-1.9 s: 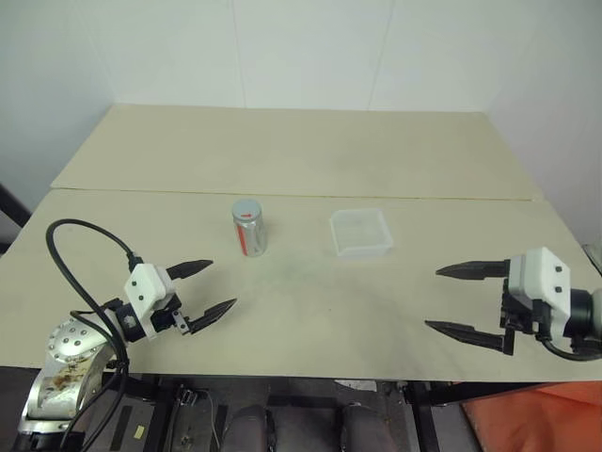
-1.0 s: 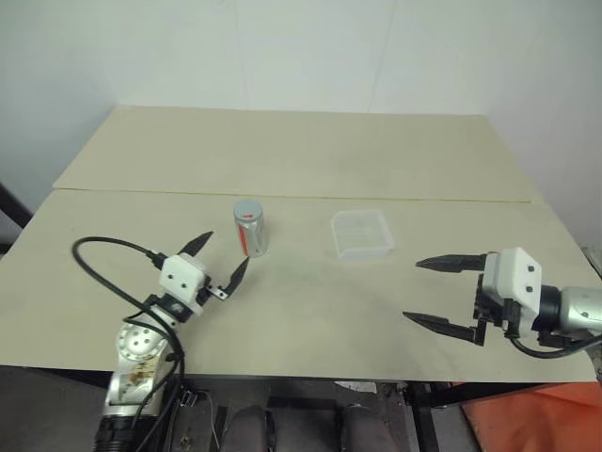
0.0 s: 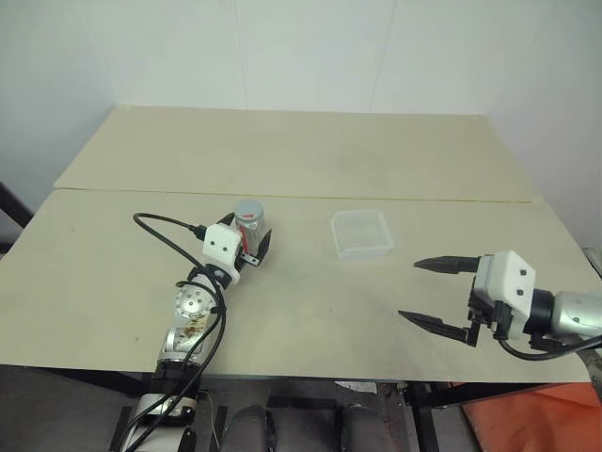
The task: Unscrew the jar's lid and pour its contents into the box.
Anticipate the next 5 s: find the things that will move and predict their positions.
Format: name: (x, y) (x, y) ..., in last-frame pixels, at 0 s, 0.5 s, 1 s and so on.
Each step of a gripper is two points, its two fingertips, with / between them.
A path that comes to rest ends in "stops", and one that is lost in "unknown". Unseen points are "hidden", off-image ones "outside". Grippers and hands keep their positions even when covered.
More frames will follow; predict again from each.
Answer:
silver jar with red stripe: (250, 232) (250, 231) (275, 217) (312, 239) (316, 253) (317, 252) (317, 251) (321, 257) (325, 263) stops
gray lid with red arrow: (247, 210) (247, 209) (271, 196) (309, 219) (316, 233) (317, 233) (317, 233) (322, 238) (326, 244) stops
left gripper: (235, 212)/(272, 229) (241, 219)/(262, 227) (264, 209)/(289, 215) (301, 229)/(325, 242) (305, 241)/(328, 256) (306, 240)/(329, 255) (307, 240)/(329, 256) (311, 245)/(333, 262) (315, 250)/(338, 268) (318, 254)/(342, 272) (315, 250)/(340, 267)
right gripper: (413, 265)/(398, 311) (414, 265)/(398, 311) (396, 210)/(367, 249) (341, 206)/(307, 236) (331, 206)/(297, 233) (325, 211)/(291, 241) (321, 215)/(294, 238) (323, 221)/(301, 245) (319, 227)/(311, 257) (313, 232)/(320, 266) (309, 229)/(319, 262)

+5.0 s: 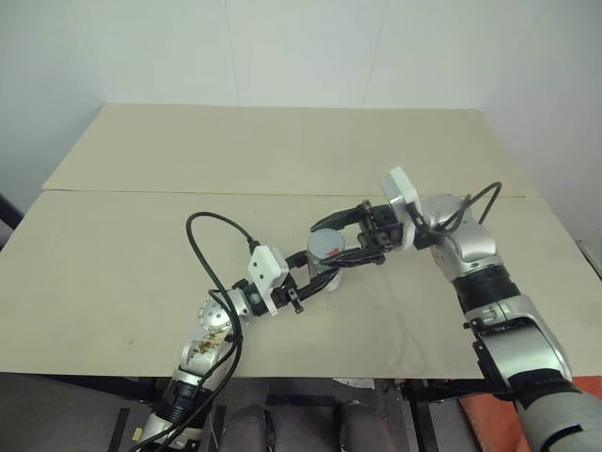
right gripper: (309, 229)/(319, 262) (355, 210)/(357, 263) (332, 210)/(298, 246) (336, 218)/(304, 252) (330, 222)/(302, 248) (325, 227)/(305, 254) (312, 224)/(309, 257) (303, 226)/(313, 259) (309, 223)/(321, 262) (331, 215)/(342, 263) (336, 193)/(324, 247)

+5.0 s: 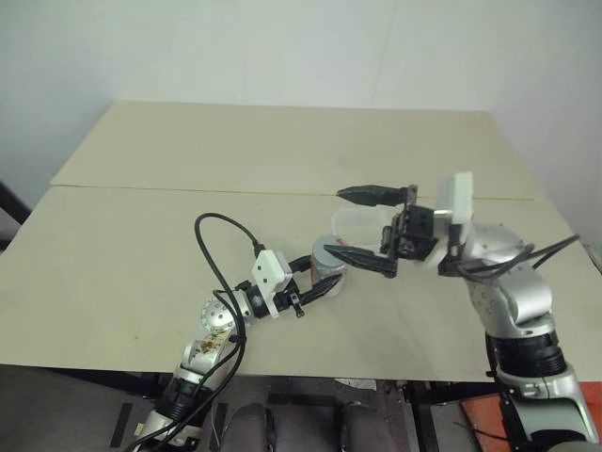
right gripper: (336, 193)/(324, 247) (318, 212)/(295, 256) (321, 215)/(298, 256) (340, 226)/(315, 265) (357, 226)/(332, 263) (341, 219)/(317, 257) (331, 220)/(307, 258) (346, 230)/(322, 268) (351, 232)/(329, 273) (328, 225)/(306, 267) (337, 228)/(315, 268)

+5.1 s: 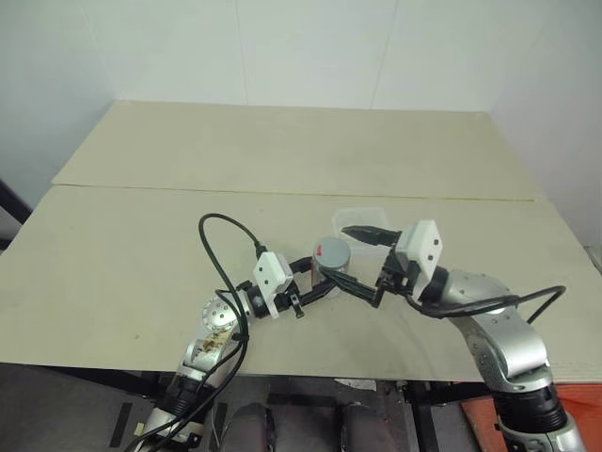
silver jar with red stripe: (329, 270) (329, 271) (328, 272) (328, 272) (329, 272) (329, 271) (323, 267) (314, 262) (318, 235) (324, 201) (342, 182)
gray lid with red arrow: (332, 252) (331, 254) (331, 256) (331, 256) (331, 254) (332, 251) (363, 265) (398, 297) (398, 301) stops
left gripper: (320, 258)/(342, 276) (320, 259)/(342, 277) (319, 260)/(342, 278) (319, 260)/(341, 278) (319, 260)/(342, 277) (320, 259)/(342, 277) (314, 255)/(336, 273) (306, 250)/(327, 268) (312, 223)/(331, 242) (319, 189)/(336, 209) (342, 171)/(353, 188)
right gripper: (340, 229)/(319, 268) (361, 236)/(339, 275) (342, 230)/(321, 272) (330, 233)/(312, 274) (328, 234)/(311, 270) (326, 234)/(313, 263) (359, 250)/(343, 273) (396, 284)/(377, 300) (405, 271)/(380, 290) (416, 254)/(384, 275) (419, 255)/(386, 276)

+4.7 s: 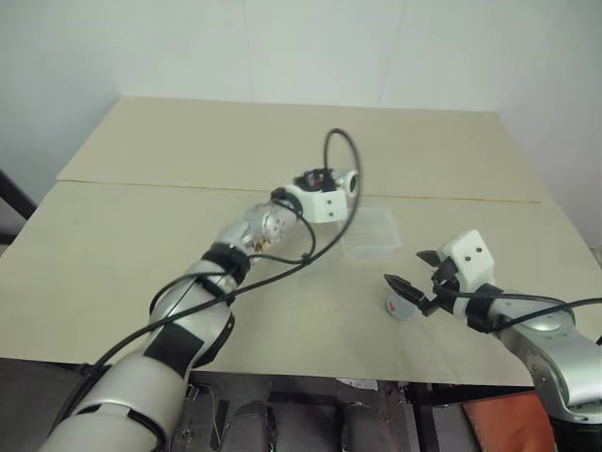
silver jar with red stripe: (333, 184) (348, 181) (362, 178) (342, 184) (353, 177) (372, 184) (352, 179) (323, 193) (300, 211) (300, 220) (300, 220)
left gripper: (331, 170)/(342, 193) (349, 172)/(360, 184) (367, 173)/(378, 175) (340, 172)/(352, 193) (352, 167)/(365, 182) (375, 183)/(388, 180) (350, 180)/(366, 171) (311, 189)/(336, 196) (289, 204)/(313, 209) (287, 214)/(314, 224) (273, 220)/(305, 239)
right gripper: (416, 253)/(384, 275) (421, 256)/(388, 276) (427, 259)/(391, 278) (425, 257)/(391, 276) (427, 260)/(392, 278) (430, 266)/(394, 282) (430, 263)/(394, 280) (426, 258)/(391, 277) (422, 258)/(388, 277) (422, 259)/(388, 278) (425, 257)/(394, 280)

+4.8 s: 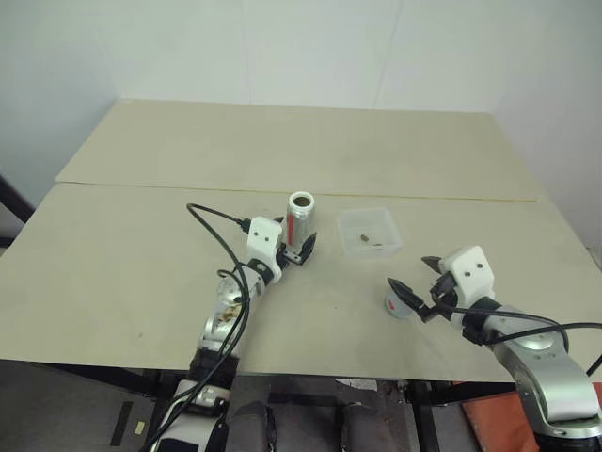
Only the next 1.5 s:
left gripper: (284, 217)/(317, 232) (256, 226)/(286, 250) (227, 235)/(256, 268) (202, 246)/(227, 286)
right gripper: (420, 258)/(387, 278) (433, 255)/(405, 284) (445, 251)/(424, 291) (457, 250)/(441, 298)

